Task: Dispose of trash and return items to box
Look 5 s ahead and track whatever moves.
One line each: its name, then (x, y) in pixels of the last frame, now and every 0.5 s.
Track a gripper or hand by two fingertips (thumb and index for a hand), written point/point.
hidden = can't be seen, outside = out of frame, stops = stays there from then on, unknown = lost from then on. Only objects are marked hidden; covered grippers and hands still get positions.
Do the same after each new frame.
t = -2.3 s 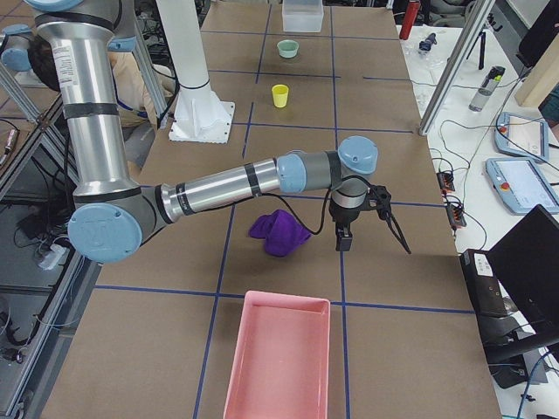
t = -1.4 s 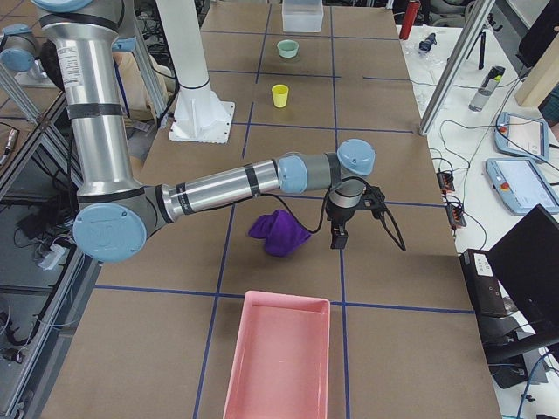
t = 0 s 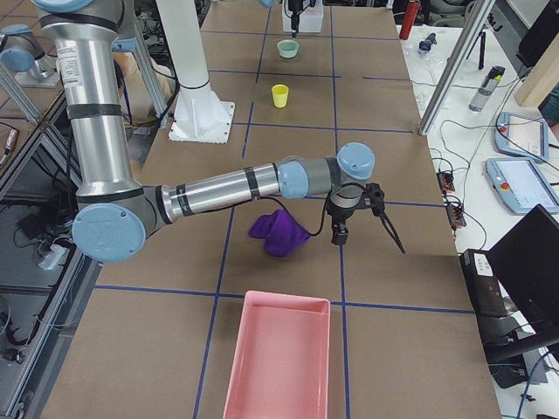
yellow cup: (280, 95) (280, 95) (280, 95) (280, 95) (280, 95) (280, 95) (280, 95) (288, 81) (299, 60) (311, 39) hidden
robot's left gripper: (297, 36)/(295, 40) (289, 65)/(289, 70) (290, 76)/(290, 84) (281, 81)/(280, 90) (279, 83)/(278, 92) (280, 85)/(279, 94) (280, 91)/(280, 98) (280, 97)/(280, 97) (288, 85)/(288, 85) (313, 42)/(313, 42) (321, 14)/(321, 14)

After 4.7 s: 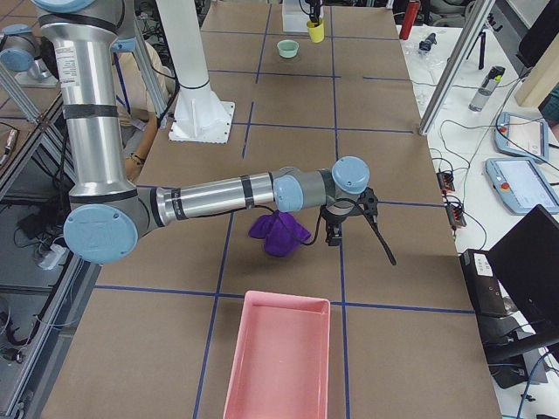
yellow cup: (315, 31) hidden hidden hidden (306, 6) (305, 12) stops
robot's left gripper: (317, 31)/(317, 32) (323, 1)/(323, 2) outside (310, 3)/(310, 3) (306, 10)/(306, 11) (306, 13)/(305, 13) (309, 9)/(305, 13) outside outside stops
robot's right gripper: (325, 214)/(329, 241) (324, 211)/(327, 238) (323, 210)/(326, 237) (322, 210)/(326, 237) (320, 210)/(324, 237) (321, 209)/(325, 235) (319, 195)/(322, 221) (295, 188)/(293, 211) (282, 203)/(276, 225) (282, 213)/(277, 228) (280, 219)/(280, 220)

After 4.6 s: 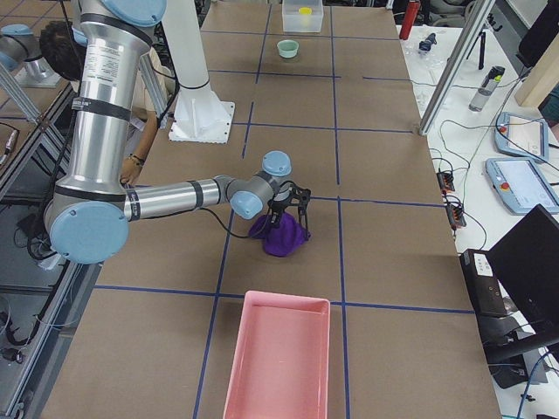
purple cloth: (279, 232) (287, 232) (294, 232) (300, 241) (303, 276) (305, 312) (306, 329) (302, 338) (296, 346) (292, 350) (292, 349)
robot's left gripper: outside outside outside (319, 6)/(318, 12) (311, 17)/(309, 25) (300, 31)/(296, 38) (295, 39)/(291, 46) (291, 43)/(288, 50) (291, 44)/(287, 50) (291, 44)/(287, 51) (289, 49)/(288, 49)
robot's right gripper: (282, 214)/(277, 228) (281, 218)/(280, 219) (292, 201)/(292, 202) (296, 226)/(296, 227) (299, 269)/(299, 270) (305, 302)/(305, 303) (310, 317)/(310, 319) (302, 325)/(302, 326) (298, 325)/(298, 328) (299, 312)/(299, 340) (299, 306)/(299, 344)

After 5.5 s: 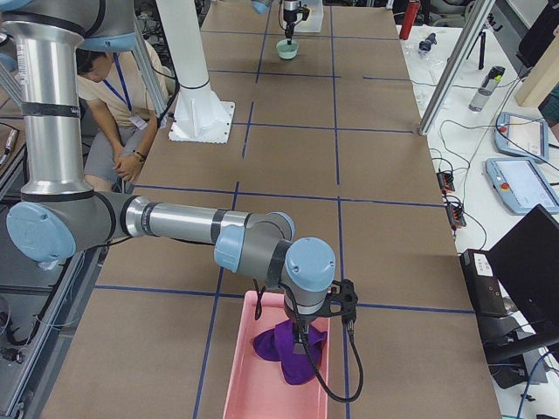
pale green bowl: (287, 50) hidden hidden hidden hidden (302, 1) (302, 4) (302, 7) stops
hand on the left: (122, 164)/(121, 175) (116, 140)/(113, 146) (110, 115)/(105, 117) (103, 91)/(97, 87) (109, 89)/(103, 86) (115, 88)/(108, 85) (116, 88)/(110, 84) (117, 87)/(111, 83) (118, 88)/(112, 83) (119, 88)/(112, 85) (121, 123)/(116, 126)
hand on the right: (115, 168)/(119, 177) (110, 143)/(110, 151) (104, 118)/(102, 125) (99, 93)/(93, 99) (103, 90)/(96, 95) (107, 88)/(100, 93) (108, 88)/(100, 92) (109, 88)/(101, 92) (110, 88)/(102, 92) (112, 89)/(104, 92) (114, 112)/(108, 120)
robot's left gripper: (288, 44)/(288, 45) (292, 25)/(292, 25) (299, 12)/(299, 12) outside outside outside outside outside outside outside outside
robot's right gripper: (300, 304)/(300, 342) (305, 289)/(306, 325) (313, 252)/(315, 284) (315, 226)/(318, 255) (313, 222)/(316, 251) (313, 221)/(316, 251) stops

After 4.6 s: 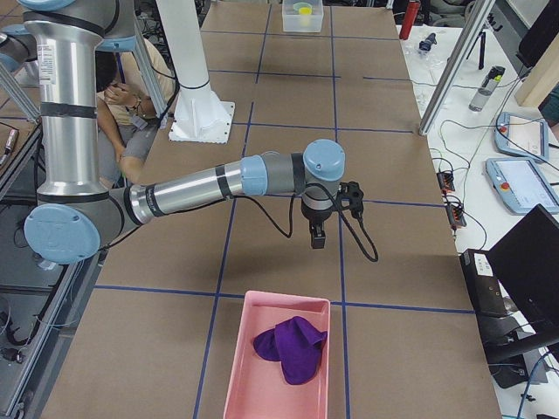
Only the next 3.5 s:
hand on the left: (119, 88)/(112, 85) (121, 128)/(116, 132) (123, 154)/(119, 162) (123, 154)/(119, 162) (123, 154)/(121, 162) stops
hand on the right: (112, 89)/(104, 93) (114, 115)/(108, 123) (117, 134)/(116, 145) (123, 139)/(131, 149) (126, 144)/(139, 152) (125, 147)/(136, 155) (123, 150)/(133, 158) (123, 150)/(133, 159)
robot's left gripper: outside outside (302, 0)/(299, 7) (302, 1)/(298, 7) (302, 1)/(297, 7) outside/(294, 6) stops
robot's right gripper: (312, 216)/(315, 245) (311, 218)/(315, 247) (310, 225)/(313, 253) (305, 231)/(308, 259) stops

